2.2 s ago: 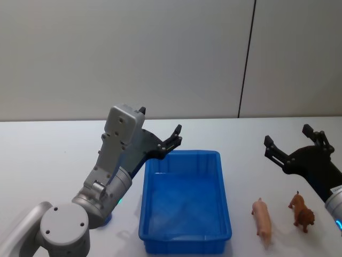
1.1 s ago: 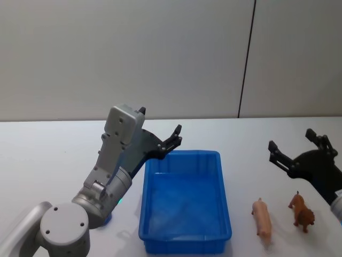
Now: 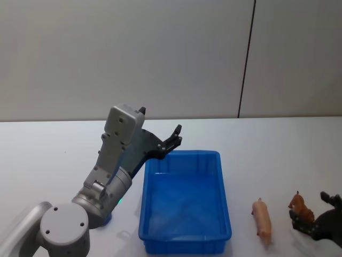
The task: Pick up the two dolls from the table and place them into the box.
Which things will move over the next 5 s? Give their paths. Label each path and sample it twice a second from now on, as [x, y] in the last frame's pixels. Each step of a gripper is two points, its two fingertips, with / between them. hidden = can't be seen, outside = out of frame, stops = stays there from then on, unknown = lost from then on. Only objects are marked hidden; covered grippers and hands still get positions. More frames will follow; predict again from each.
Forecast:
brown toy lion: [302, 212] [301, 212] [300, 212] [297, 197] [277, 169] [234, 159] [205, 197] [195, 213] [189, 220] [184, 226] [184, 226]
robot's right gripper: [292, 215]/[321, 198] [287, 228]/[314, 211] [291, 223]/[306, 214] [291, 209]/[303, 202] [271, 183]/[283, 175] [231, 169]/[242, 158] [193, 182]/[208, 164] [191, 185]/[214, 158] [220, 192]/[245, 167] [246, 211]/[271, 188] [254, 232]/[278, 209]

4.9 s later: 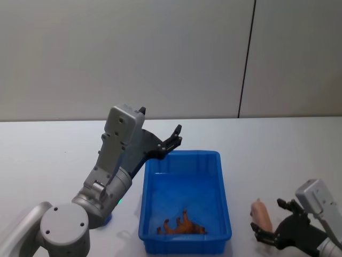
pink toy pig: [261, 220] [262, 220] [264, 215] [259, 191] [230, 164] [169, 192] [174, 196] stops
robot's left gripper: [143, 108]/[178, 125] [143, 108]/[178, 125] [143, 108]/[178, 125] [143, 108]/[178, 125] [143, 108]/[178, 125] [143, 108]/[178, 125] [143, 108]/[178, 125] [143, 108]/[178, 125] [131, 118]/[165, 136] [97, 151]/[133, 166] [85, 175]/[120, 187]
robot's right gripper: [254, 228]/[278, 205] [256, 236]/[276, 217] [261, 225]/[270, 216] [255, 202]/[265, 193] [227, 175]/[237, 165] [197, 178]/[213, 158] [202, 176]/[225, 149] [228, 177]/[252, 152] [238, 178]/[263, 154] [241, 178]/[266, 155] [242, 178]/[267, 155]

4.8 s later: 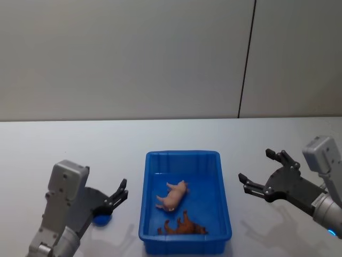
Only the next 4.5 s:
blue rubber duck: [100, 213] [100, 213] [100, 213] [100, 213] [100, 211] [100, 208] [107, 198] [130, 173] [184, 188] [195, 201]
robot's left gripper: [87, 168]/[123, 180] [86, 186]/[119, 199] [88, 200]/[118, 212] [85, 205]/[114, 217] [85, 201]/[112, 213] [95, 199]/[110, 206] [101, 192]/[113, 198] [127, 165]/[137, 171] [171, 146]/[187, 158] [178, 136]/[205, 157]

